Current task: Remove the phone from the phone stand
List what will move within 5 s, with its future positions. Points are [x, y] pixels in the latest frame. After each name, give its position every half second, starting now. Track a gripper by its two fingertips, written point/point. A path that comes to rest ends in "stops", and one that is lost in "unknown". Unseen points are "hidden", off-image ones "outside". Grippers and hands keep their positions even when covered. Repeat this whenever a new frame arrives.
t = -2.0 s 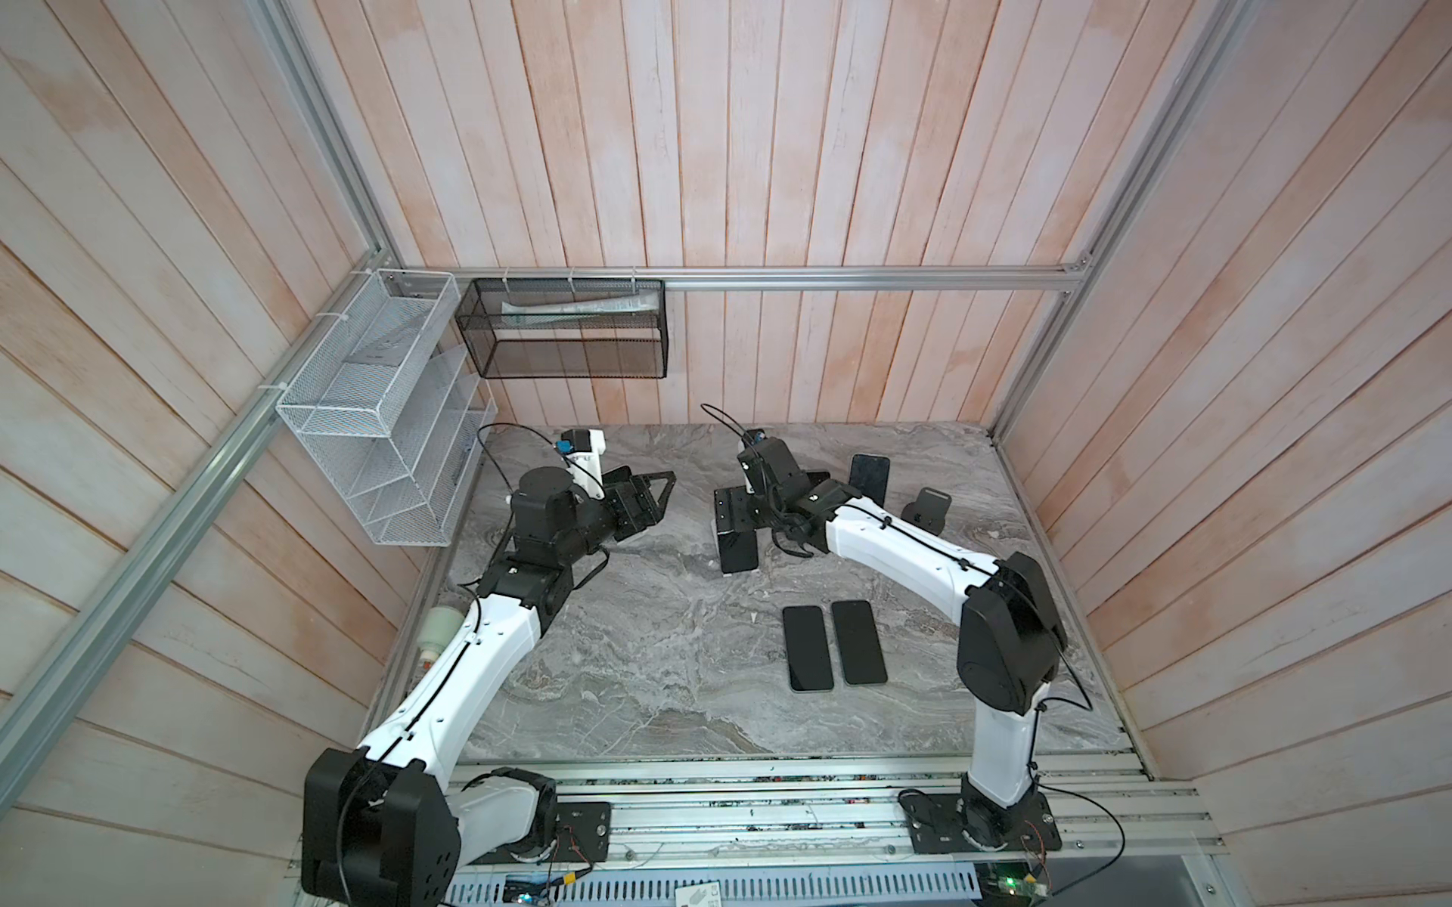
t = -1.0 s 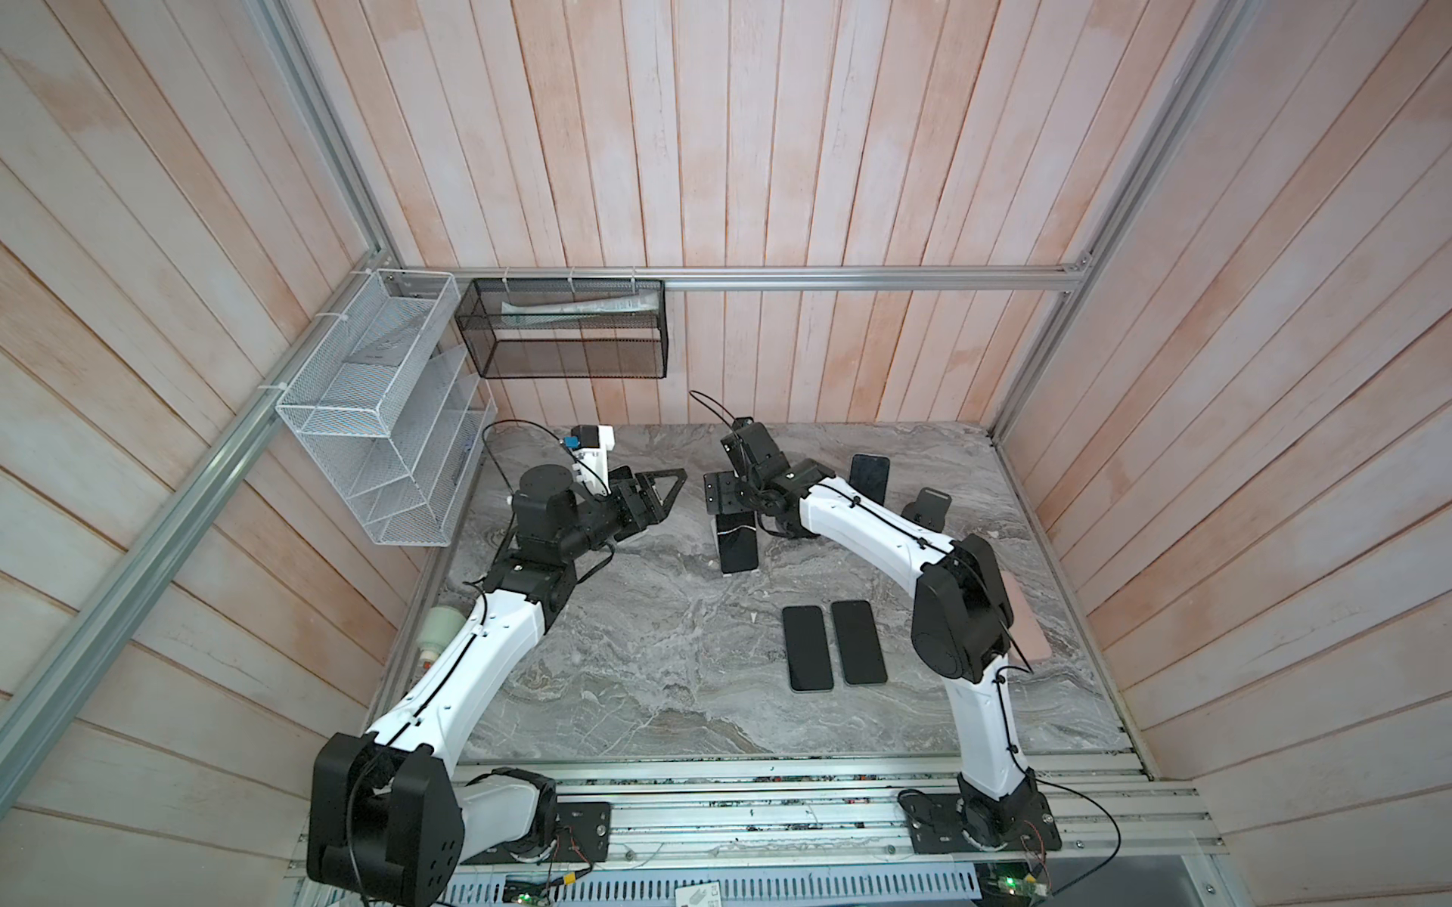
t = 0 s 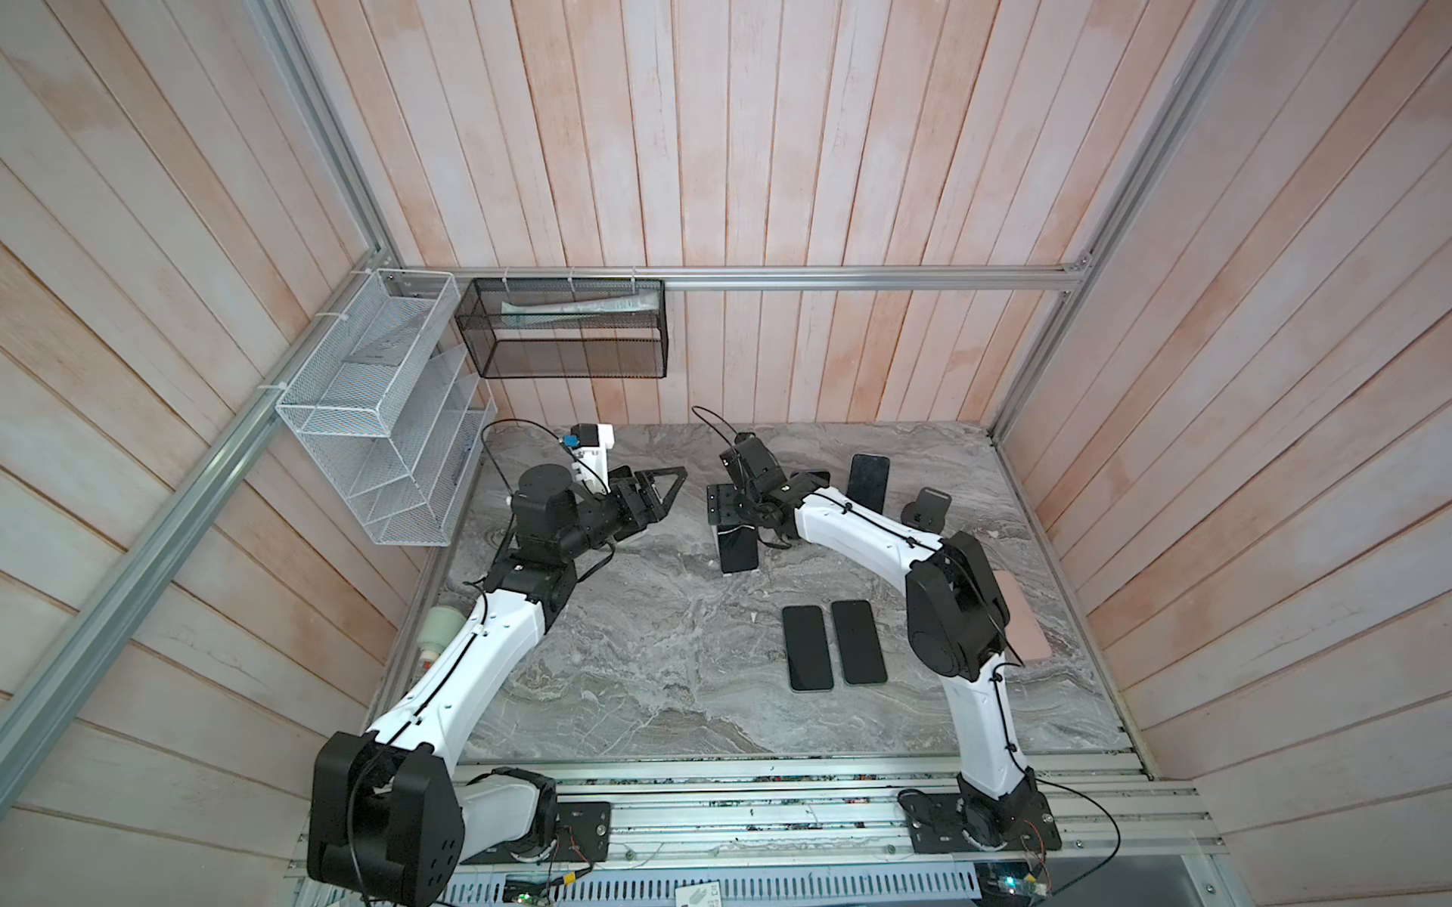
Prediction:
black phone: [735, 533] [735, 533] [736, 531] [738, 528] [740, 531] [743, 568] [746, 605] [748, 637] [745, 650] stops
right gripper: [712, 519]/[755, 517] [712, 526]/[755, 523] [714, 528]/[757, 525] [715, 527]/[758, 525] [717, 531]/[760, 528] [720, 565]/[764, 563] [724, 600]/[768, 598] [725, 630]/[771, 627] stops

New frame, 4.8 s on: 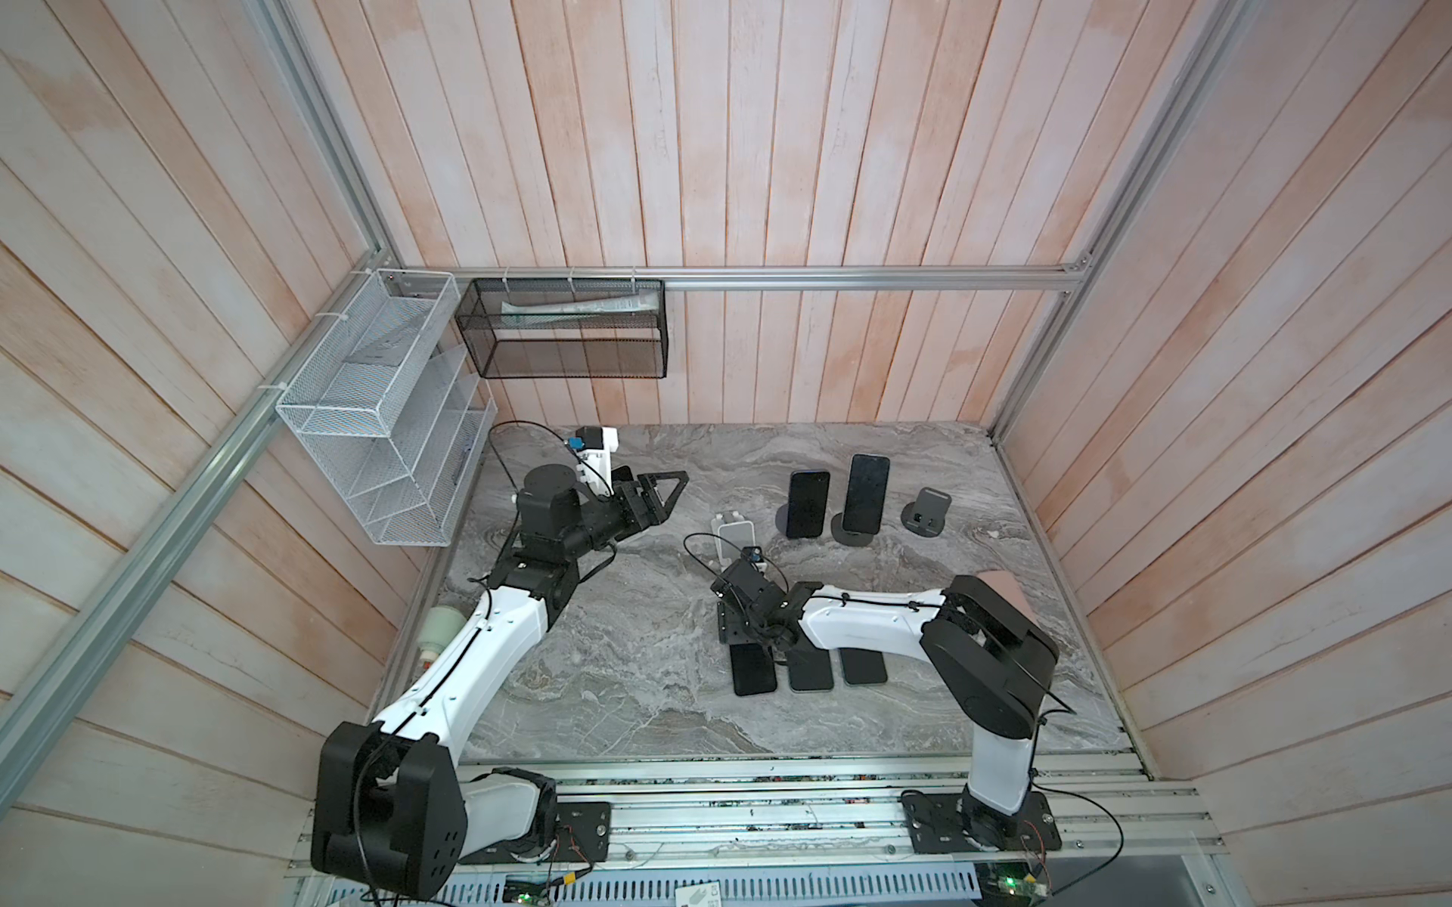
white phone stand: [735, 542] [735, 542] [735, 542] [735, 542] hidden hidden hidden hidden hidden [708, 497] [708, 497]
left gripper: [683, 472]/[690, 478] [683, 472]/[690, 478] [683, 472]/[690, 478] [668, 483]/[691, 492] [710, 515]/[749, 531] [728, 533]/[770, 549] [722, 532]/[760, 543] [713, 512]/[751, 519] [691, 493]/[736, 498] [681, 476]/[734, 481] [641, 462]/[693, 473]
right gripper: [726, 637]/[774, 635] [726, 637]/[775, 635] [726, 636]/[777, 634] [777, 543]/[818, 545] [823, 551]/[842, 529] [849, 564]/[856, 529] [854, 575]/[858, 538] [848, 572]/[850, 531] stops

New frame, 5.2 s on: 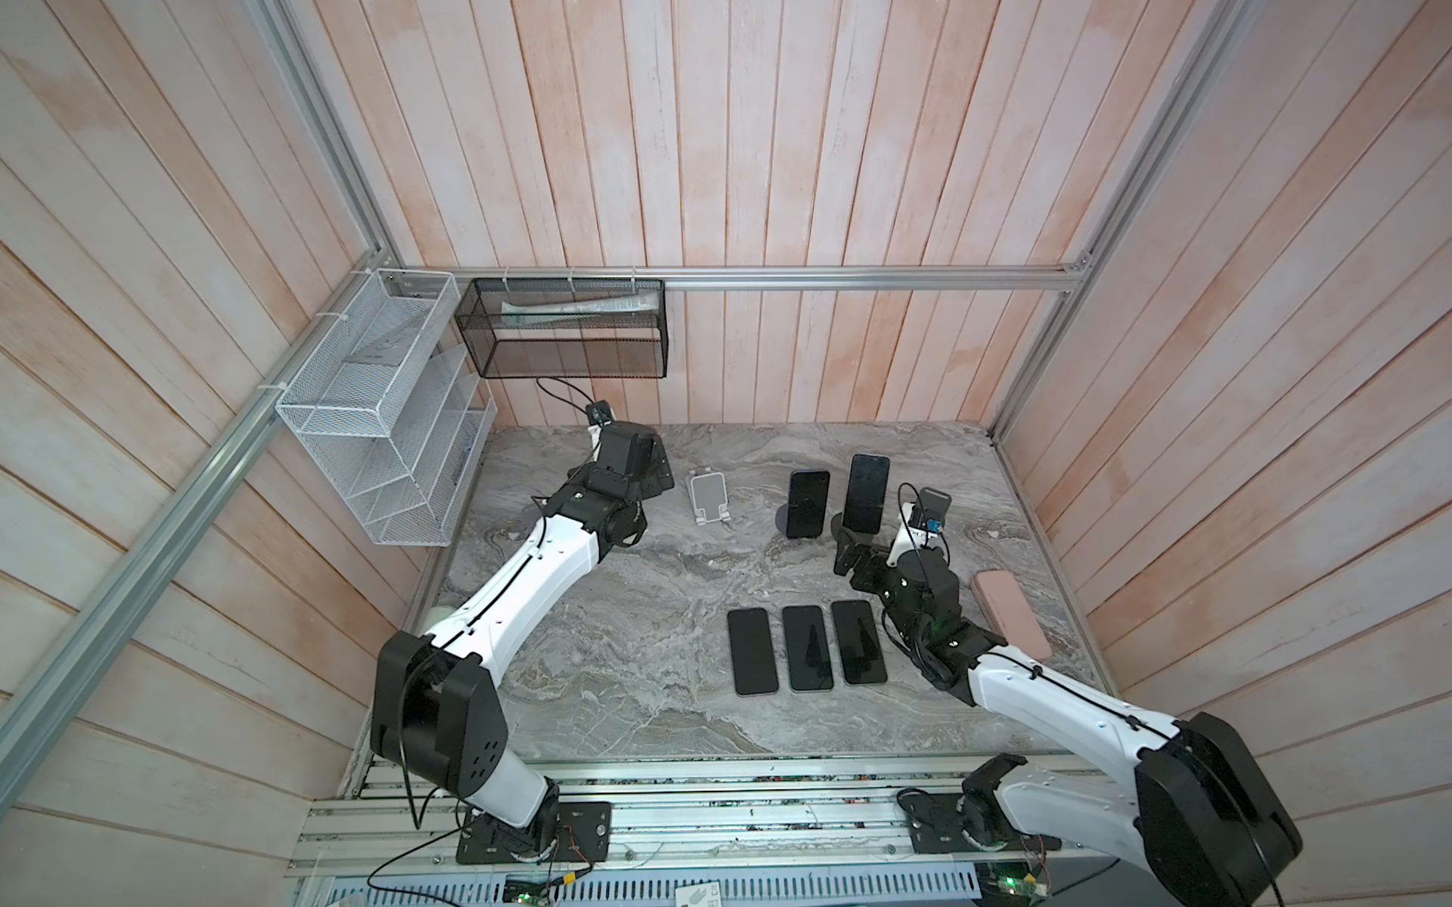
left gripper: [619, 465]/[669, 481] [599, 481]/[644, 499] [606, 481]/[655, 493] [606, 476]/[660, 482] [606, 477]/[660, 480] [604, 485]/[656, 485] [601, 487]/[649, 487] [601, 498]/[640, 496] [606, 499]/[644, 497] [630, 510]/[669, 513] [659, 567]/[700, 573]

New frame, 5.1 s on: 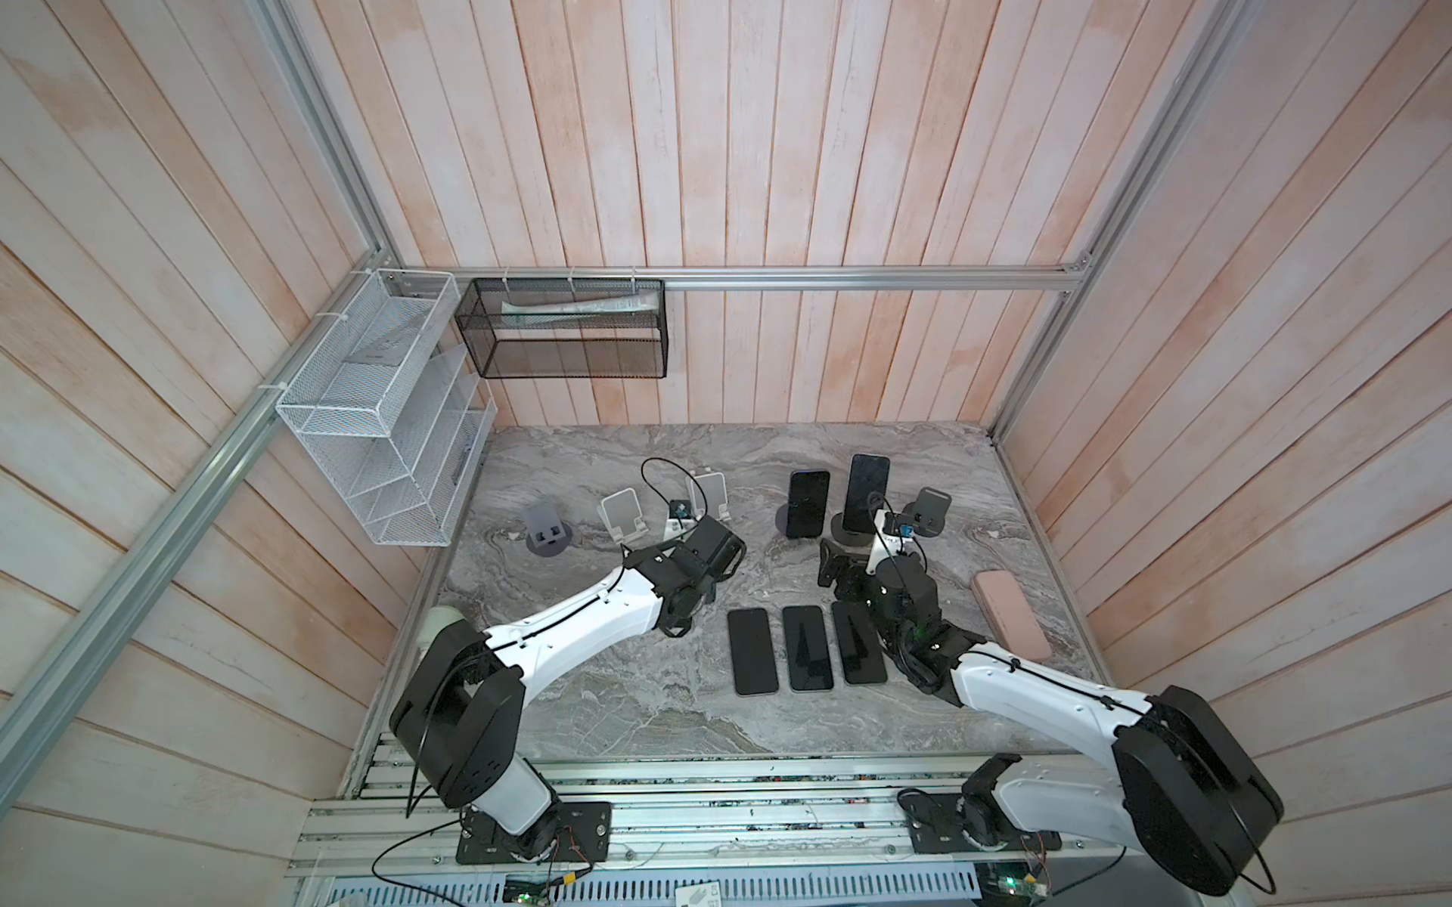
left gripper: [667, 583]/[708, 590] [672, 622]/[715, 625] [674, 639]/[717, 639] [676, 643]/[720, 643] [676, 646]/[722, 646] [674, 645]/[724, 646] [675, 627]/[736, 629] [687, 515]/[744, 510] [645, 479]/[732, 472] [642, 476]/[729, 476] [660, 476]/[731, 479]
right gripper: [819, 583]/[824, 540] [819, 583]/[824, 540] [819, 583]/[824, 540] [819, 583]/[824, 540] [819, 583]/[824, 540] [819, 583]/[824, 540] [819, 583]/[824, 540] [819, 583]/[824, 540] [809, 559]/[815, 518] [793, 504]/[827, 496] [783, 488]/[830, 488]

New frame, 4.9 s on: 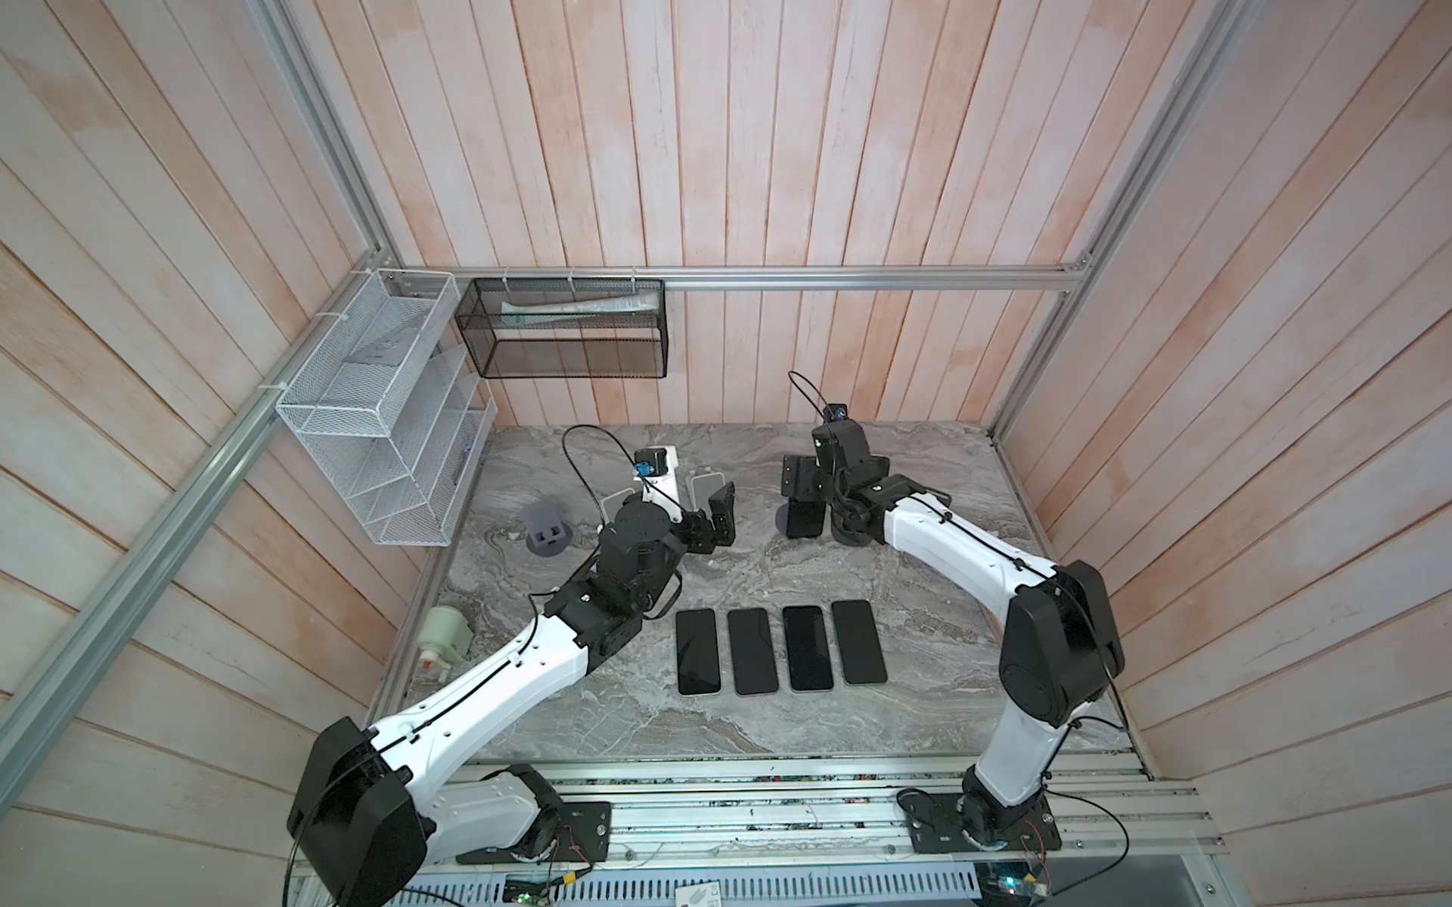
black phone: [805, 503] [805, 503] [805, 503] [805, 503] [804, 503] [810, 500] [867, 540] [900, 568] [856, 550] [721, 549] [644, 592]
left gripper: [653, 476]/[733, 481] [679, 476]/[726, 476] [692, 476]/[726, 474] [694, 478]/[722, 472] [693, 478]/[718, 470] [690, 478]/[715, 469] [691, 478]/[718, 469] [694, 477]/[719, 468] [689, 474]/[714, 463] [619, 435]/[626, 435] [488, 429]/[495, 433]
right gripper: [783, 488]/[830, 488] [783, 488]/[830, 488] [783, 491]/[830, 491] [783, 497]/[826, 497] [783, 501]/[824, 501] [789, 498]/[830, 498] [845, 540]/[887, 540] [877, 566]/[920, 566] [833, 549]/[876, 549] [699, 546]/[744, 546] [619, 590]/[667, 590]

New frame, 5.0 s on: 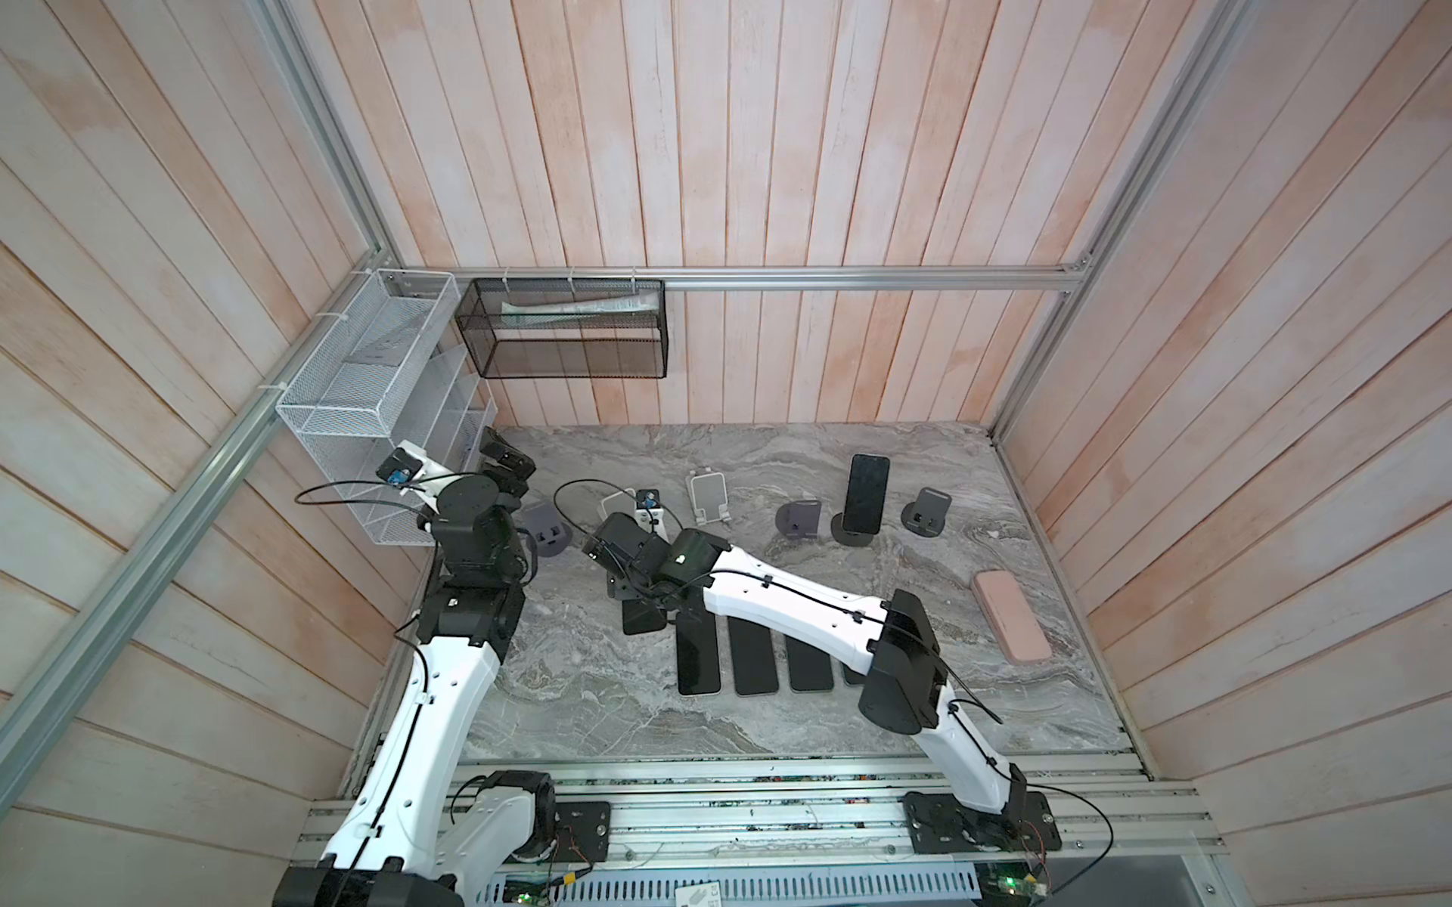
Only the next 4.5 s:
black phone: [644, 592] [644, 617] [642, 629] [648, 648] stops
left gripper: [488, 429]/[495, 433] [488, 426]/[495, 431] [490, 424]/[497, 429] [493, 424]/[500, 429] [497, 424]/[504, 429] [504, 422]/[513, 423] [579, 427]/[586, 429] [746, 489]/[755, 496] [776, 512]/[783, 519] [776, 512]/[783, 519]
right gripper: [619, 590]/[667, 590] [619, 608]/[667, 608] [617, 612]/[665, 612] [621, 634]/[671, 635] [615, 630]/[669, 633] [607, 619]/[669, 621] [723, 564]/[770, 565] [844, 472]/[885, 475] [844, 452]/[889, 455] [842, 469]/[889, 472]

